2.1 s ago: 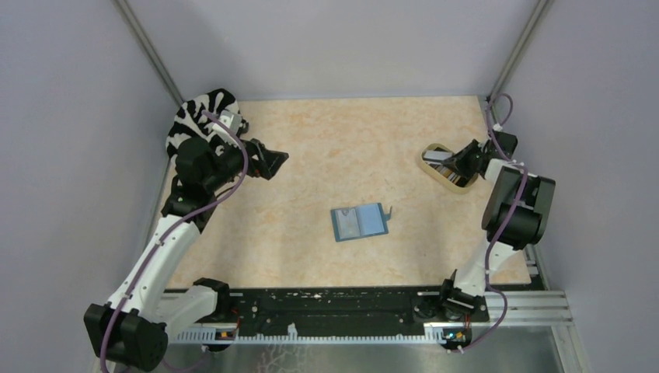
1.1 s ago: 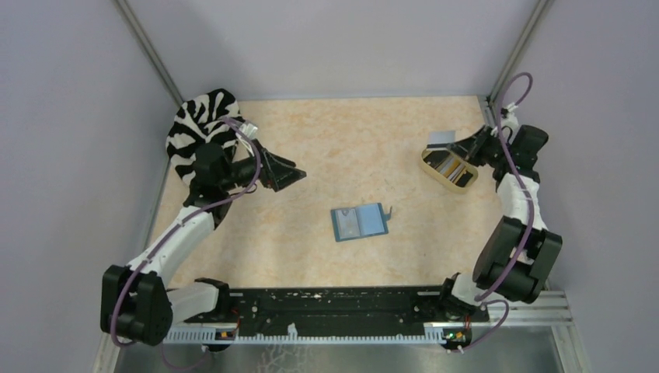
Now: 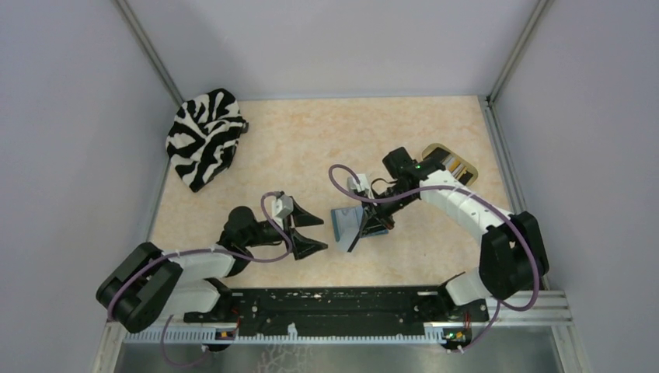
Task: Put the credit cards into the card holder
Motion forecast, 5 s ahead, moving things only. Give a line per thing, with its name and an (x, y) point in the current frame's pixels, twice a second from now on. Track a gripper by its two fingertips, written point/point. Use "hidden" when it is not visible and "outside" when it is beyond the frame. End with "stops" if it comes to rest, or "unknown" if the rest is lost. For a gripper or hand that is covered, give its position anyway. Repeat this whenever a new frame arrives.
silver credit card: (349, 238) (349, 240) (347, 233) (346, 229) (350, 224) (358, 218) (365, 213) (367, 214) (369, 216) (368, 220) (366, 221)
robot's left gripper: (324, 223)/(328, 245) (343, 233)/(344, 248) (344, 240)/(344, 240) (345, 232)/(345, 232) (346, 229)/(346, 229) (326, 213)/(335, 227) (314, 215)/(328, 223) (319, 224)/(333, 228) (331, 224)/(342, 224) (332, 228)/(341, 228) (335, 223)/(344, 223)
robot's right gripper: (359, 235)/(359, 235) (359, 238)/(359, 238) (358, 238)/(356, 227) (351, 224)/(350, 214) (348, 217)/(348, 216) (357, 207)/(357, 207) (371, 198)/(371, 198) (373, 201)/(373, 201) (375, 204)/(375, 204) (375, 209)/(375, 209) (371, 209)/(371, 209)

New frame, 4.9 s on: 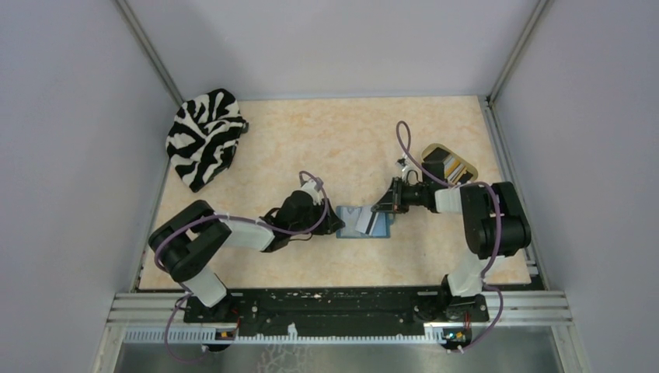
silver credit card: (367, 221) (362, 224) (360, 225) (357, 224) hidden hidden hidden hidden hidden (359, 199) (359, 200)
robot's left gripper: (335, 223)/(343, 223) (337, 221)/(345, 221) (337, 220)/(346, 221) (336, 216)/(346, 219) (367, 224)/(373, 226) (373, 225)/(375, 226) (363, 219)/(369, 220) (353, 213)/(366, 217) (355, 206)/(370, 212) (345, 187)/(358, 194) (348, 172)/(357, 177)
robot's right gripper: (372, 209)/(372, 209) (368, 213)/(368, 213) (367, 215)/(367, 215) (364, 214)/(365, 215) (363, 214)/(363, 215) (363, 215)/(363, 215) (360, 212)/(363, 214) (359, 210)/(364, 213) (368, 204)/(376, 207) (376, 194)/(382, 192) (375, 209)/(377, 196)

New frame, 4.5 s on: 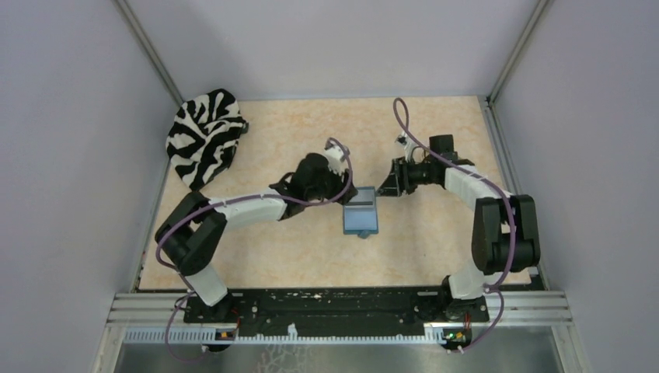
blue card holder: (360, 211) (361, 213) (362, 215) (369, 222) (376, 227) (375, 228) (367, 226) stops
silver credit card: (359, 199) (359, 200) (359, 203) (361, 215) (365, 224) (362, 228) (354, 228) stops
robot's left gripper: (344, 185)/(356, 191) (348, 173)/(358, 178) (347, 191)/(354, 194) (346, 223)/(351, 225) (343, 234)/(350, 236) (322, 206)/(336, 215) (313, 209)/(330, 219) (307, 207)/(324, 218) (308, 172)/(330, 188) (300, 182)/(322, 199) (297, 181)/(320, 197)
robot's right gripper: (376, 193)/(383, 191) (374, 209)/(377, 196) (371, 221)/(372, 207) (368, 239)/(366, 226) (389, 222)/(389, 210) (408, 239)/(408, 234) (400, 234)/(400, 231) (397, 215)/(397, 210) (435, 167)/(456, 161) (451, 162)/(471, 176) (452, 158)/(466, 175)

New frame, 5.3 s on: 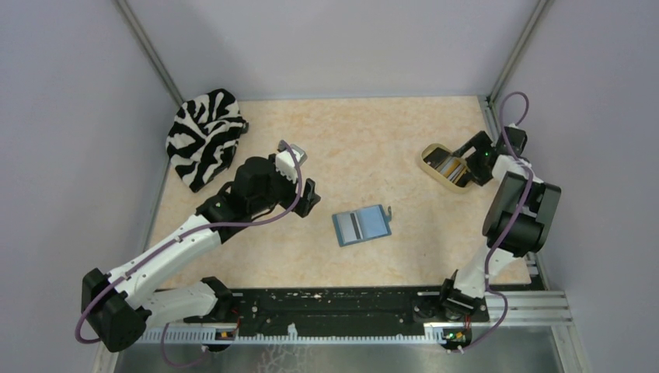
robot's right gripper: (452, 155)/(466, 174) (448, 155)/(461, 173) (441, 150)/(450, 165) (434, 151)/(442, 165) (433, 151)/(441, 165) (438, 156)/(446, 169) (445, 158)/(452, 171) (448, 163)/(455, 174) (455, 169)/(459, 175) (463, 174)/(463, 174) (471, 176)/(471, 176)

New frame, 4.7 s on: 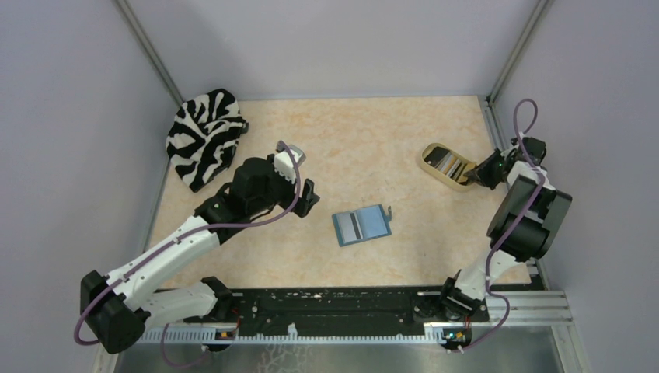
gold credit card: (467, 171) (464, 168) (418, 159) (382, 176) (372, 187) (362, 198) (355, 207) (352, 212) (351, 217) (350, 223) (348, 229)
robot's left gripper: (295, 181)/(318, 197) (297, 183)/(319, 200) (317, 199)/(332, 214) (335, 197)/(340, 212) (354, 186)/(356, 194) (357, 192)/(357, 192) (350, 202)/(350, 202) (343, 204)/(346, 213) (342, 215)/(343, 219) (344, 217)/(344, 219) (341, 223)/(341, 223)
robot's right gripper: (466, 175)/(466, 175) (468, 171)/(468, 171) (416, 161)/(416, 161) (385, 179)/(385, 179) (369, 192)/(369, 192) (362, 201)/(362, 201) (354, 213)/(354, 206) (353, 216)/(353, 216) (354, 224)/(354, 224) (354, 227)/(354, 227) (356, 227)/(356, 220)

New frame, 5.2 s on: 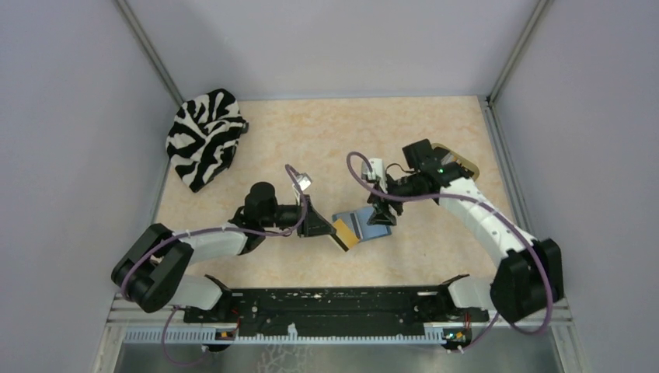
gold credit card: (344, 235) (352, 228) (352, 226) (352, 229) (353, 228) (354, 227) (355, 227) stops
robot's left gripper: (336, 230)/(336, 230) (344, 223)/(344, 223) (346, 219)/(346, 219) (346, 222)/(346, 222) (347, 221)/(347, 221) (348, 220)/(348, 220) stops
robot's right gripper: (367, 223)/(367, 203) (381, 236)/(378, 210) (383, 233)/(381, 213) (384, 232)/(382, 213) (385, 233)/(383, 215) (386, 235)/(384, 218) stops

